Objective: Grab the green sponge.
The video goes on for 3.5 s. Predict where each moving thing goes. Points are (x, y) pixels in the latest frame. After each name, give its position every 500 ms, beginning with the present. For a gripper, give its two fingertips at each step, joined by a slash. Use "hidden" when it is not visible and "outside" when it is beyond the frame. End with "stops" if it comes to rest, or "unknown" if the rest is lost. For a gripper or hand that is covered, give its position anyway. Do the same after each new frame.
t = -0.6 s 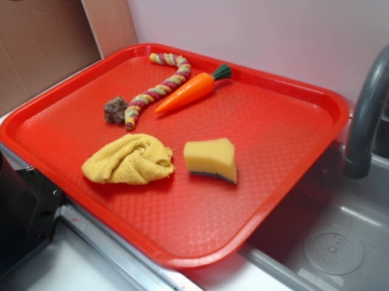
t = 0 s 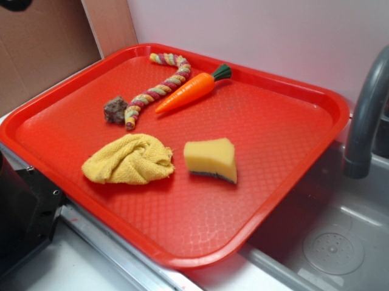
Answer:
yellow and green sponge: (211, 160) (211, 160) (211, 160) (212, 161) (216, 165) (188, 142) (130, 75) (84, 21)
robot's right gripper: outside/(24, 19) (88, 34)/(94, 61) (160, 80)/(170, 116) (192, 138)/(206, 175) (209, 167)/(219, 199) (185, 154)/(195, 173) (129, 71)/(147, 80) (69, 47)/(89, 56)

